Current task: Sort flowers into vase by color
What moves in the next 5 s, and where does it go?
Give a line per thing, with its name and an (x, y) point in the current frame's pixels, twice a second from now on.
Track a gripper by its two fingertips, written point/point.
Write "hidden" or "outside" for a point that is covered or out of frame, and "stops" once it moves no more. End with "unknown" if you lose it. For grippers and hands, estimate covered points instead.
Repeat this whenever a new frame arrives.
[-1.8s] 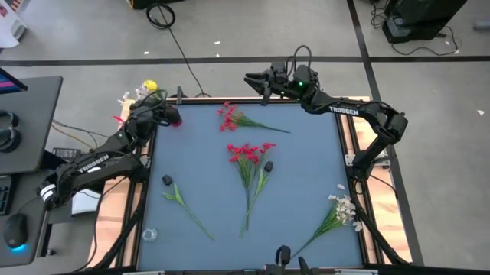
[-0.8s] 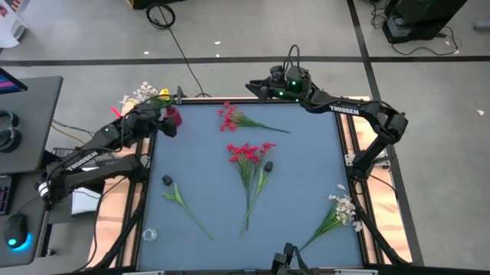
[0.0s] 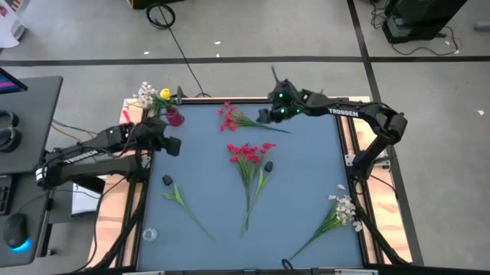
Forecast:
robot's left gripper: (172, 141)/(181, 144) (184, 150)/(192, 154) (188, 150)/(194, 156) (186, 171)/(186, 181) (190, 175)/(190, 186) (189, 174)/(190, 184) (174, 172)/(177, 181) (177, 176)/(180, 185) (178, 169)/(181, 179) (194, 173)/(197, 182) (194, 171)/(196, 182)
robot's right gripper: (256, 121)/(262, 121) (259, 150)/(265, 147) (259, 159)/(265, 155) (249, 167)/(257, 165) (257, 186)/(267, 188) (269, 195)/(279, 198) (260, 179)/(268, 182) (261, 176)/(269, 178) (239, 172)/(245, 172) (266, 192)/(273, 192) (312, 238)/(313, 231)

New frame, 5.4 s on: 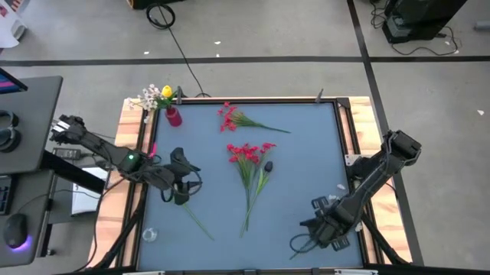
white flower bunch: (333, 218) (333, 219) (325, 222) (307, 224) (288, 217) (269, 211) (263, 204) (259, 199) (253, 194) (246, 188) (233, 154)
black tulip: (258, 192) (258, 192) (258, 192) (257, 191) (250, 181) (243, 172) stops
robot's left gripper: (201, 170)/(202, 183) (205, 175)/(208, 186) (206, 171)/(209, 183) (209, 171)/(211, 183) (219, 176)/(218, 190) (224, 178)/(223, 192) (235, 176)/(234, 190) (241, 175)/(241, 187) (242, 178)/(241, 184) (241, 179)/(241, 179) (226, 155)/(226, 155)
robot's right gripper: (328, 233)/(323, 222) (330, 232)/(323, 222) (320, 227)/(320, 226) (293, 222)/(294, 221) (255, 204)/(255, 204) (254, 206)/(255, 206) (250, 198)/(251, 199) (246, 191)/(247, 192) (242, 185)/(243, 186) (239, 179)/(241, 181) (235, 140)/(236, 143)

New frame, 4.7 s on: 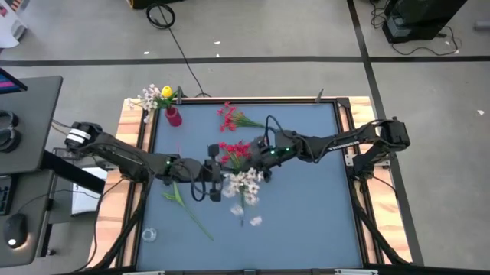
white flower bunch: (243, 186) (227, 132) (207, 92) (205, 67) (204, 47) (180, 28) (168, 32) (155, 35) (170, 40) (176, 37) (194, 48)
robot's left gripper: (238, 173)/(238, 173) (215, 137)/(215, 137) (197, 106)/(197, 106) (212, 92)/(212, 92) (209, 68)/(209, 68) (185, 46)/(185, 46) (172, 57)/(172, 57) (157, 57)/(157, 57) (172, 67)/(172, 67) (180, 63)/(180, 63) (202, 77)/(202, 77)
robot's right gripper: (235, 169)/(237, 172) (242, 120)/(243, 122) (247, 98)/(248, 99) (251, 86)/(252, 86) (251, 90)/(252, 90) (251, 91)/(252, 90) (253, 90)/(255, 89) (253, 93)/(255, 92) (254, 92)/(256, 92) stops

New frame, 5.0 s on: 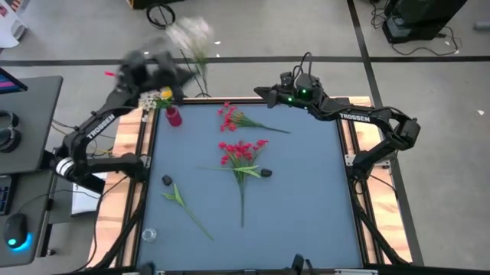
white flower bunch: (194, 48) (227, 97) (198, 88) (185, 82) (186, 81) (179, 75) (181, 74) (180, 76) (180, 82) (183, 87) (185, 87)
yellow tulip: (167, 100) (167, 99) (157, 100) (152, 101) stops
white flower bunch: (152, 102) (152, 102) (149, 94) (149, 89) stops
robot's left gripper: (202, 77)/(202, 77) (207, 106)/(207, 106) (182, 98)/(182, 98) (174, 93)/(174, 93) (173, 91)/(173, 91) (170, 89)/(170, 89) (171, 88)/(171, 88) (171, 91)/(171, 91) (171, 96)/(171, 96) (168, 97)/(170, 98) (172, 100)/(177, 101)
robot's right gripper: (254, 89)/(256, 88) (259, 81)/(261, 80) (262, 79)/(263, 78) (262, 79)/(263, 78) (262, 79)/(263, 78) (262, 79)/(263, 78) (261, 80)/(263, 79) (261, 82)/(262, 81) (260, 83)/(262, 82) (260, 86)/(261, 85) (258, 93)/(259, 92)

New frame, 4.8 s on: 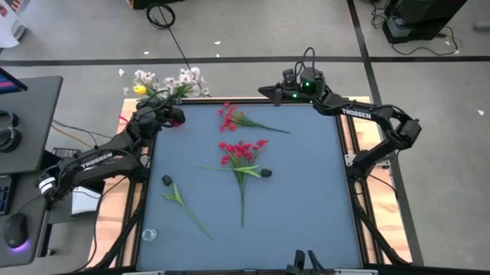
robot's left gripper: (170, 98)/(172, 98) (171, 103)/(181, 106) (165, 107)/(177, 112) (155, 115)/(167, 119) (152, 125)/(164, 127) (168, 125)/(177, 127) (194, 129)/(196, 132) (205, 128)/(206, 128) (202, 113)/(202, 113) (184, 98)/(184, 98) (176, 97)/(176, 97)
robot's right gripper: (258, 90)/(259, 89) (258, 96)/(259, 95) (256, 98)/(258, 97) (257, 100)/(258, 99) (255, 110)/(257, 108) (236, 115)/(238, 113) (237, 104)/(238, 102) (244, 92)/(246, 89) (249, 91)/(250, 89) (253, 88)/(254, 87) (255, 87)/(255, 86)

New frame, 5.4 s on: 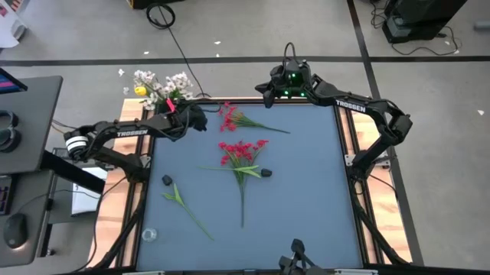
robot's left gripper: (186, 105)/(188, 106) (198, 116)/(203, 120) (204, 124)/(209, 128) (209, 140)/(213, 144) (212, 143)/(216, 147) (208, 146)/(212, 151) (198, 155)/(201, 160) (197, 164)/(199, 169) (197, 164)/(199, 168) (195, 163)/(197, 167) (195, 158)/(197, 161)
robot's right gripper: (255, 89)/(256, 88) (255, 91)/(255, 90) (250, 108)/(250, 106) (244, 124)/(244, 123) (243, 130)/(243, 128) (247, 138)/(249, 135) (256, 139)/(261, 136) (258, 147)/(263, 143) (256, 134)/(260, 129) (256, 129)/(258, 124) (260, 131)/(260, 131)

